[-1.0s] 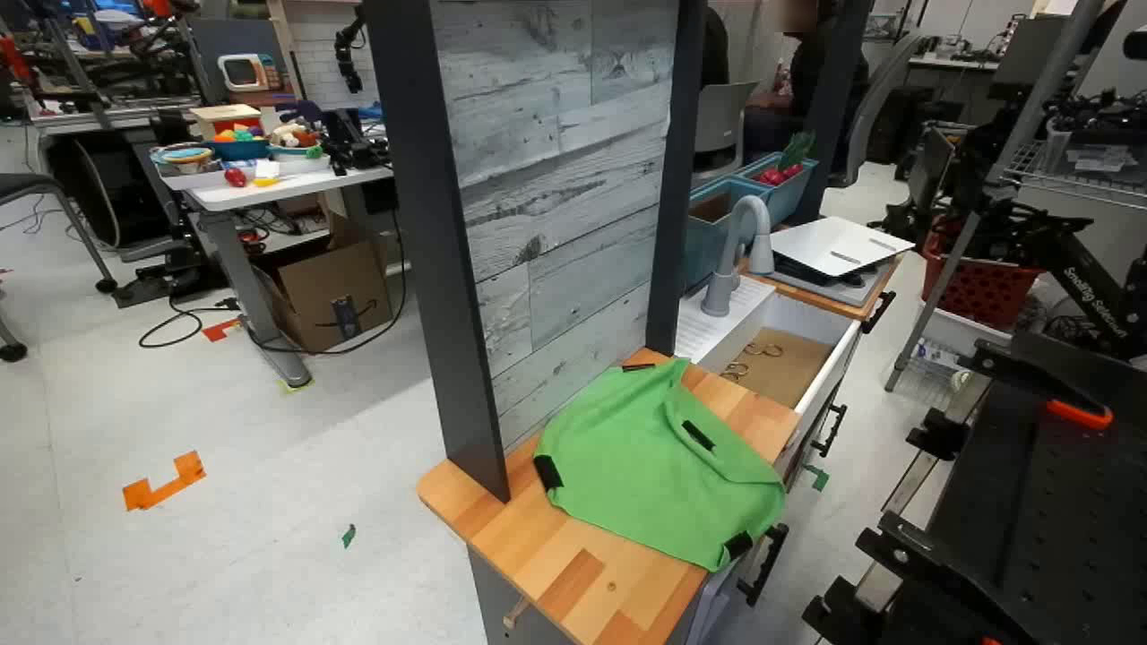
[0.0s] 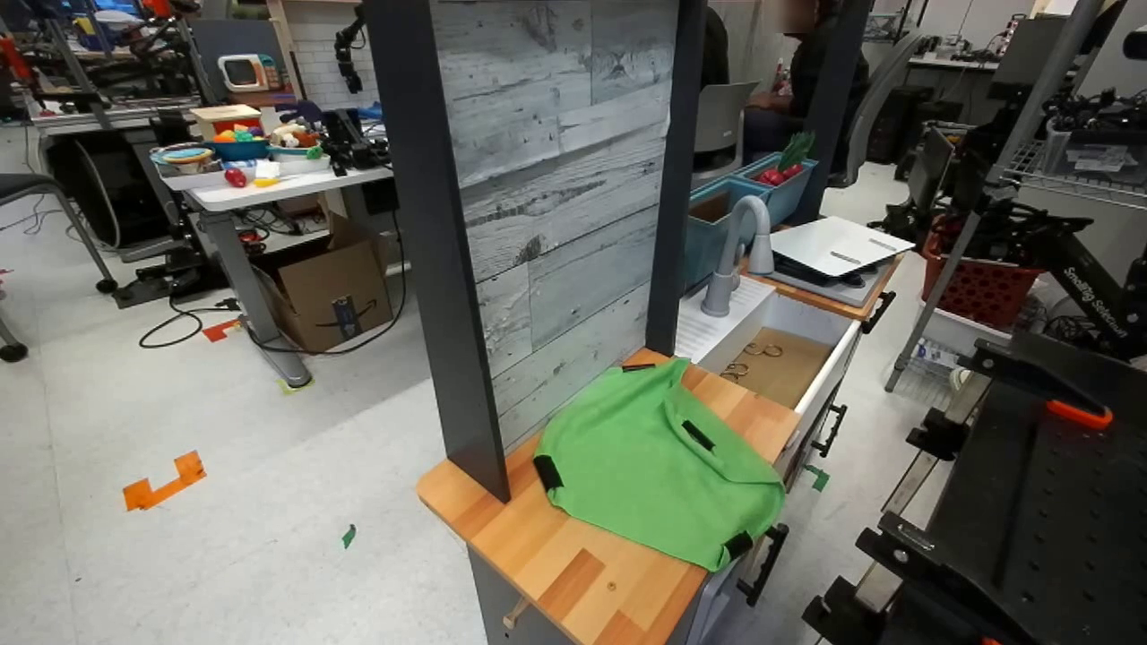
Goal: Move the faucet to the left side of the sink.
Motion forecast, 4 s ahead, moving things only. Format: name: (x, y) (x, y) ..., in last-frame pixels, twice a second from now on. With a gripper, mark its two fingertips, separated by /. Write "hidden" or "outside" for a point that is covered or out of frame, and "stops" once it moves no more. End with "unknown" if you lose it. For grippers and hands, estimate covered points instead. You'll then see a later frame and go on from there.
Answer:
gripper: outside outside (870, 95)/(810, 97) (822, 167)/(769, 175) (796, 218)/(748, 226) (770, 237)/(751, 239) (760, 240)/(746, 239) (741, 240)/(726, 237) (727, 239)/(713, 234)

